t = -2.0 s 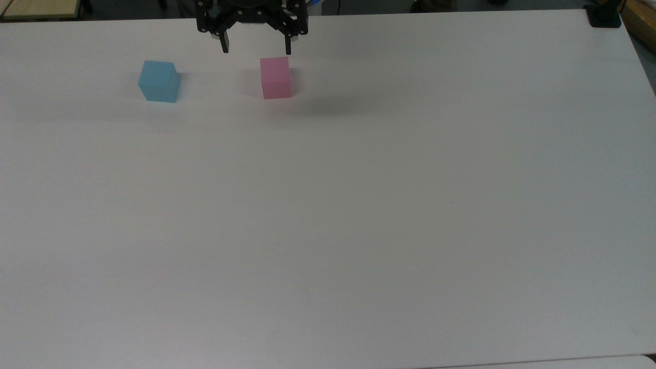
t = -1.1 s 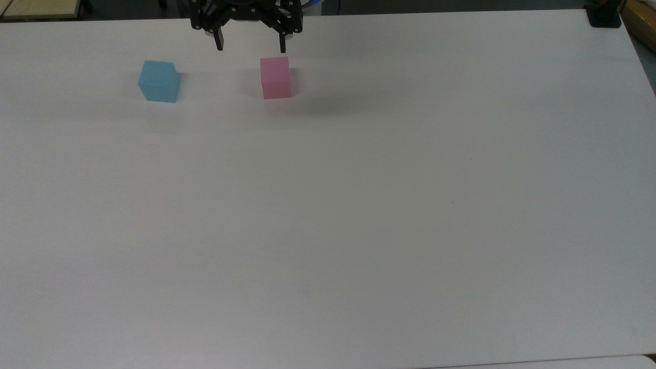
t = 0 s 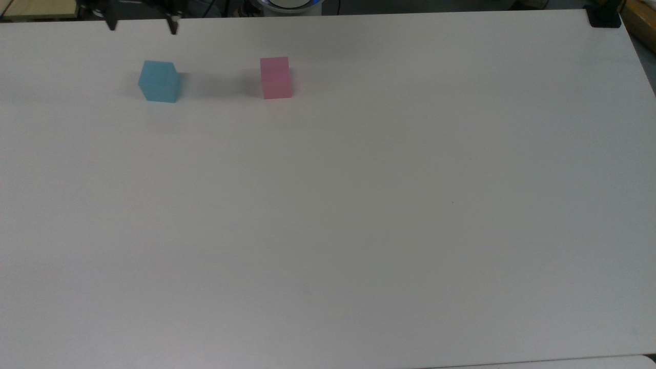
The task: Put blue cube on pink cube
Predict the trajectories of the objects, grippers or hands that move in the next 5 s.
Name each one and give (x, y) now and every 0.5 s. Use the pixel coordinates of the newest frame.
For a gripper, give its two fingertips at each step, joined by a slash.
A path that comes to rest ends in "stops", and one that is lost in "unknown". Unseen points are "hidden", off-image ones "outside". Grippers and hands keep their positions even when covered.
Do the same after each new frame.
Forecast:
blue cube: (160, 81) (160, 81) (160, 81) (160, 81) (160, 81) (160, 81) (160, 81) (160, 81) (157, 81) (151, 77) (121, 34)
gripper: (118, 27)/(174, 31) (64, 6)/(119, 11) outside/(119, 4) outside (119, 27)/(163, 30) (123, 61)/(165, 66) (138, 74)/(179, 79) (136, 84)/(177, 89) (147, 88)/(173, 91) (141, 82)/(168, 85) (112, 38)/(142, 42)

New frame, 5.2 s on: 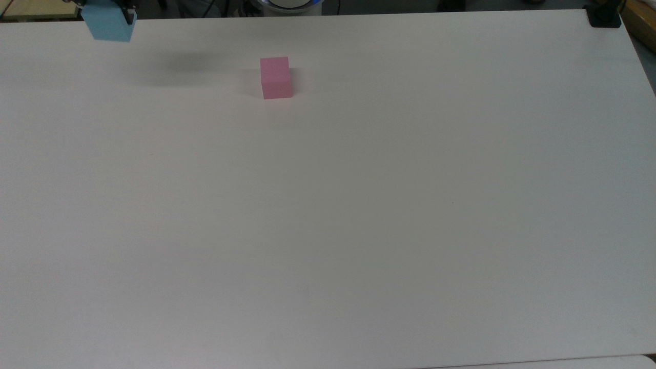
blue cube: (109, 16) (162, 30) (205, 31) (247, 32) (257, 11) (272, 37) (275, 54) (274, 59) stops
gripper: (98, 20)/(130, 23) (145, 32)/(178, 34) (224, 47)/(258, 47) (232, 37)/(265, 35) (243, 17)/(273, 14) (261, 48)/(288, 44) (262, 62)/(289, 59) (261, 68)/(287, 64) (253, 66)/(294, 61) (248, 60)/(290, 55) (238, 27)/(285, 23)

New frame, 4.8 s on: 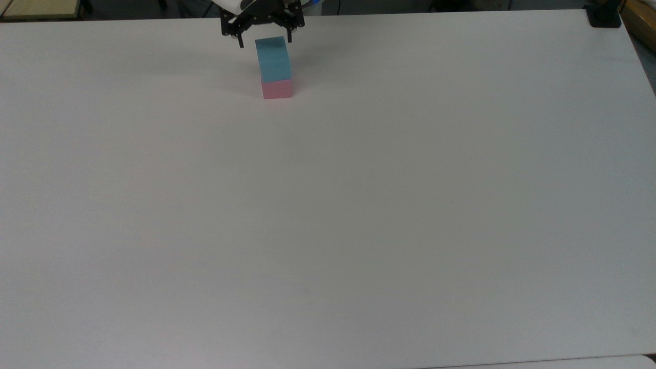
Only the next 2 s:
gripper: (244, 48)/(288, 44) (229, 0)/outside outside (207, 0)/(268, 1) (219, 13)/(280, 13)

